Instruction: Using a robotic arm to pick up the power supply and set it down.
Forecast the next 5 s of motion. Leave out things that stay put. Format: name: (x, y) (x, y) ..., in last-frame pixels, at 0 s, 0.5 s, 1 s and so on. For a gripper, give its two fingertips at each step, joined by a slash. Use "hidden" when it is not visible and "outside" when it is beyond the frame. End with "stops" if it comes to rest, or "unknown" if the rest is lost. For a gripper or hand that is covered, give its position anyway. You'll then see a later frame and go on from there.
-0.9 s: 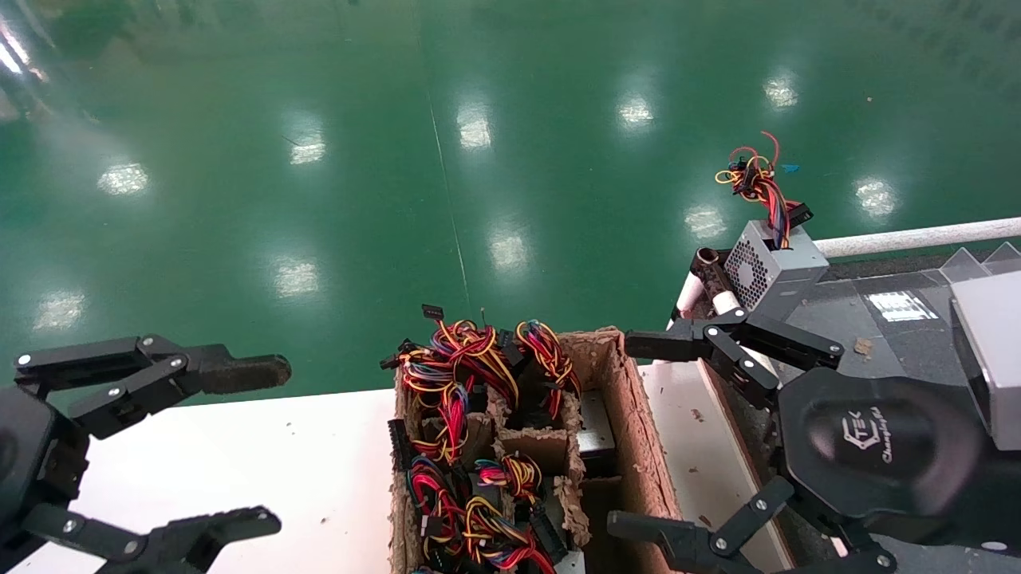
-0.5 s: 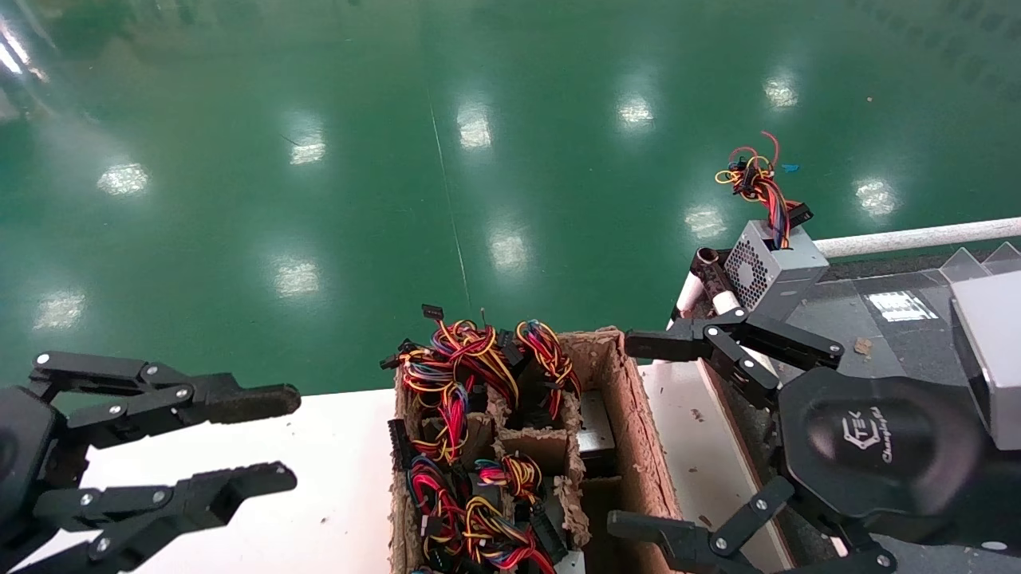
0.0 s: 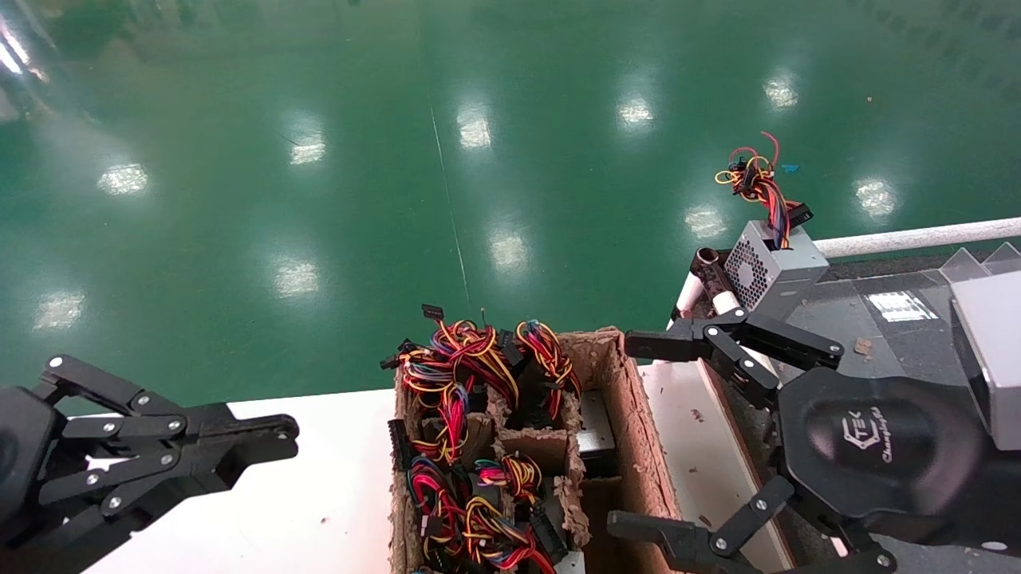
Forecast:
grey power supply with coloured cables: (574, 424) (574, 424) (574, 424) (574, 424) (574, 424) (574, 424) (579, 411) (585, 394) (590, 378) (731, 258) (871, 139)
robot's left gripper: (234, 475)/(238, 443) (236, 465)/(238, 452) (230, 485)/(237, 433) (206, 540)/(228, 394) outside/(211, 369) outside/(206, 364) stops
robot's right gripper: (615, 521)/(624, 377) (615, 521)/(624, 377) (593, 488)/(610, 369) (550, 426)/(578, 349) (524, 373)/(559, 318) (520, 362)/(551, 317) (522, 354)/(541, 328) (527, 334)/(534, 325) (557, 244)/(562, 238) outside outside

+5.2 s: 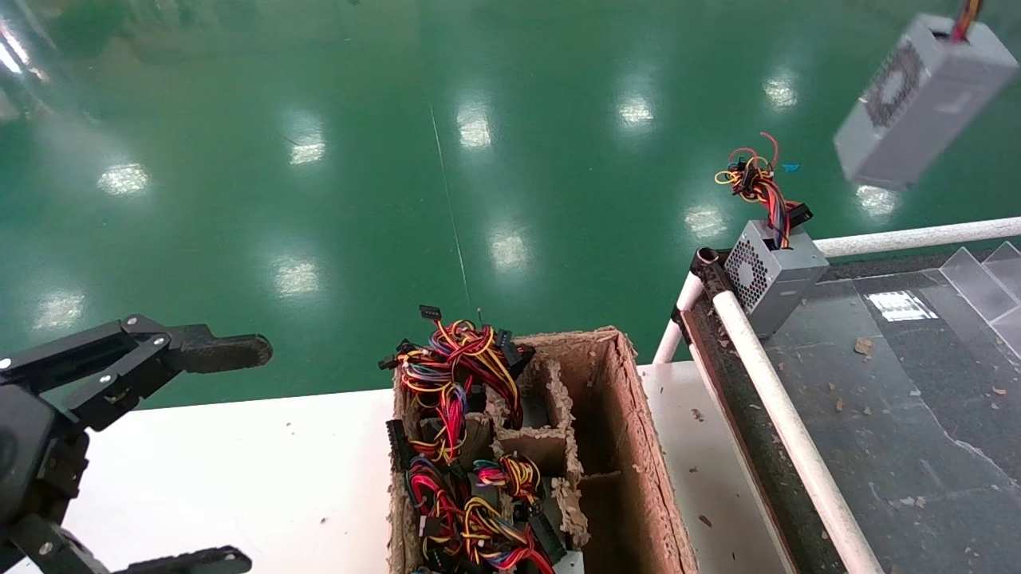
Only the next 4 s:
grey power supply with coloured cables: (927, 91) (932, 210) (889, 263) (837, 248) (830, 254) (821, 261) stops
robot's right gripper: outside outside (948, 105)/(957, 99) (850, 113)/(857, 107) (821, 121)/(829, 114) (800, 138)/(816, 123) (740, 186)/(773, 149) (689, 256)/(724, 194) (645, 357)/(671, 268)

